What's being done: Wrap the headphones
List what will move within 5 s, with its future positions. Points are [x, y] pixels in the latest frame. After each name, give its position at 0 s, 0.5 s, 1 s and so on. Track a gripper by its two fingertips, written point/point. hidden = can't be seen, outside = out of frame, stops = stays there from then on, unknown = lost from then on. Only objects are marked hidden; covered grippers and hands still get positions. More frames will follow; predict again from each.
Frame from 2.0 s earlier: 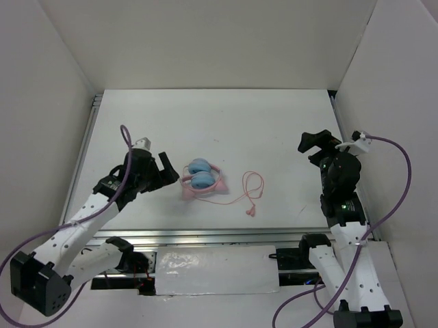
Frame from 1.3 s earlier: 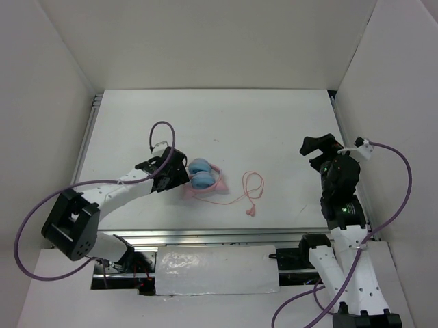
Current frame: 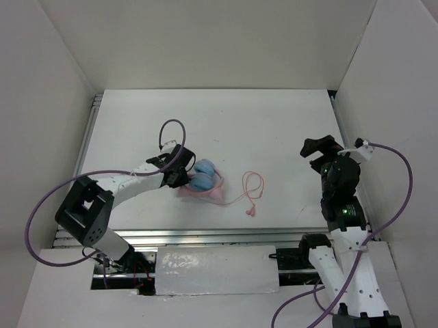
pink and blue cat-ear headphones: [202, 180] [201, 140] [200, 97] [195, 80] [188, 80] [172, 82] [165, 82] [156, 85] [159, 86] [167, 90] [169, 107]
robot's left gripper: [180, 182]/[183, 181] [182, 139]/[185, 138] [170, 68]/[174, 67] [170, 73]/[173, 72] [159, 72]/[163, 71] [142, 76]/[145, 75] [136, 74]/[140, 73] [119, 81]/[123, 80] [127, 82]/[131, 81] [135, 92]/[138, 90] [133, 111]/[136, 110]
robot's right gripper: [307, 139]/[325, 154] [280, 139]/[302, 145] [234, 152]/[252, 141] [195, 159]/[207, 141] [179, 153]/[193, 137] [199, 166]/[214, 146] [192, 143]/[197, 139] [255, 62]/[255, 62] [241, 136]/[241, 136] [236, 171]/[236, 171] [237, 167]/[237, 167]

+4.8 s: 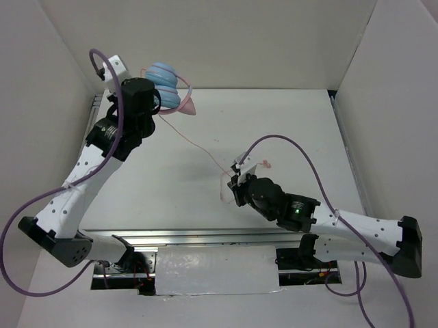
pink and blue cat-ear headphones: [165, 90] [173, 128] [185, 153] [187, 154] [194, 138] [180, 105] [159, 75] [158, 83] [161, 110] [181, 149] [188, 166]
robot's left gripper: [133, 96]/[136, 94] [146, 132]/[148, 131] [163, 147]/[166, 147] [165, 145]/[167, 145] [177, 128]/[179, 128] [161, 96]/[163, 95] [128, 71]/[130, 69] [132, 97]/[134, 95] [132, 121]/[134, 119] [163, 154]/[166, 153] [174, 159]/[177, 159]
robot's right gripper: [229, 183]/[229, 183] [249, 149]/[249, 149] [242, 103]/[242, 103] [225, 122]/[225, 122] [198, 135]/[198, 134] [173, 141]/[174, 137] [162, 192]/[162, 192] [174, 214]/[174, 214] [194, 199]/[194, 199] [212, 129]/[212, 129] [233, 104]/[233, 104]

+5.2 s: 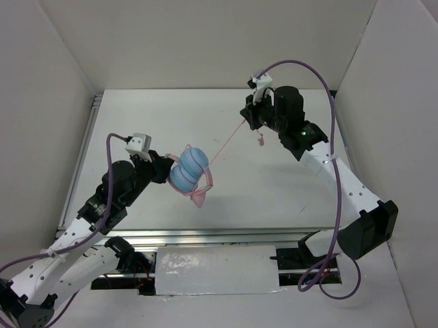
pink and blue cat-ear headphones: [190, 174] [189, 163] [180, 151] [171, 143] [161, 139] [155, 130] [152, 116] [150, 106] [148, 99] [145, 95] [141, 94]
robot's left gripper: [170, 158]/[172, 158] [171, 151]/[173, 152] [153, 138]/[155, 138] [148, 133]/[150, 132] [141, 130]/[143, 130] [133, 124]/[135, 123] [130, 110]/[133, 109] [123, 99]/[125, 97] [120, 99]/[123, 97] [120, 98]/[123, 96] [113, 98]/[115, 96]
robot's right gripper: [241, 111]/[241, 111] [221, 132]/[221, 132] [215, 145]/[216, 144] [213, 162]/[216, 145] [219, 181]/[214, 161] [206, 180]/[214, 158] [193, 188]/[200, 168] [196, 176]/[209, 160] [205, 184]/[219, 166] [193, 160]/[212, 146] [167, 176]/[171, 172]

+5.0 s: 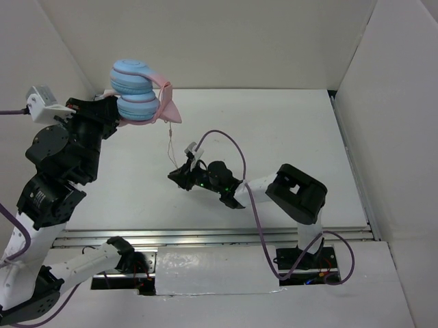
pink and blue cat-ear headphones: [140, 94] [142, 92] [153, 103] [165, 127] [178, 147] [190, 165] [196, 173] [195, 165] [189, 158] [184, 155] [181, 152]
robot's left gripper: [112, 98]/[114, 96] [107, 100]/[109, 97] [125, 112]/[127, 109] [140, 141]/[143, 139] [153, 158]/[156, 157] [166, 157]/[168, 157] [181, 165]/[183, 166] [176, 154]/[179, 154] [168, 149]/[170, 148] [166, 149]/[167, 148] [163, 150]/[165, 149]
robot's right gripper: [168, 176]/[170, 173] [176, 195]/[176, 195] [169, 216]/[169, 216] [184, 169]/[184, 169] [214, 114]/[214, 114] [220, 111]/[220, 111] [207, 145]/[208, 143] [207, 160]/[209, 153] [213, 173]/[220, 151] [224, 178]/[230, 156] [222, 177]/[230, 154]

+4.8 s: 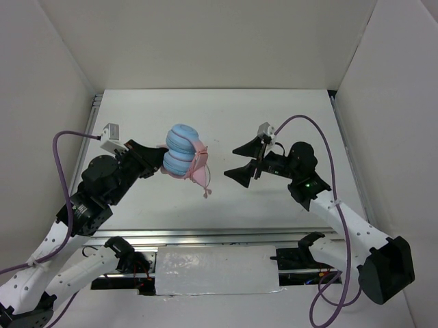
pink and blue cat-ear headphones: [184, 154] [178, 149] [174, 141] [166, 139] [157, 135] [156, 133] [160, 136] [173, 152] [188, 168] [194, 176] [195, 178]
robot's left gripper: [165, 150]/[167, 149] [161, 147]/[163, 146] [155, 137]/[157, 136] [145, 138]/[147, 136] [137, 144]/[138, 142] [132, 149]/[133, 146] [136, 150]/[138, 147] [147, 166]/[149, 164] [165, 169]/[168, 168] [172, 172]/[175, 171] [174, 173]/[176, 172]
robot's right gripper: [224, 172]/[232, 151] [212, 187]/[217, 162] [193, 180]/[200, 160] [180, 185]/[181, 183] [171, 177]/[171, 177] [163, 195]/[163, 195] [174, 192]/[175, 192] [186, 181]/[186, 181] [201, 166]/[201, 166] [218, 166]/[220, 161] [216, 176]/[226, 156]

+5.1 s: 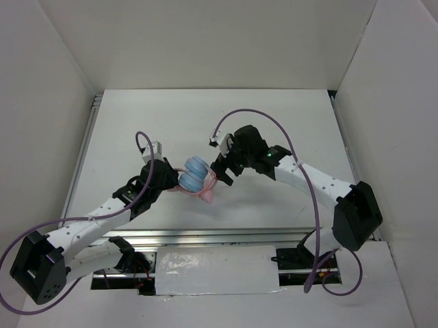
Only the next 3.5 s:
pink and blue cat-ear headphones: [195, 178] [199, 176] [204, 173] [208, 169] stops
robot's left gripper: [174, 173]/[176, 172] [177, 173]/[179, 173] [181, 179]/[184, 178] [187, 169]/[189, 168] [185, 168]/[192, 165] [184, 160]/[198, 153] [153, 157]/[174, 145] [122, 183]/[142, 168]
robot's right gripper: [217, 179]/[228, 159] [230, 193]/[245, 176] [237, 190]/[252, 176] [240, 187]/[256, 175] [242, 186]/[257, 174] [241, 187]/[256, 174] [254, 170]/[273, 168] [282, 161]/[300, 172]

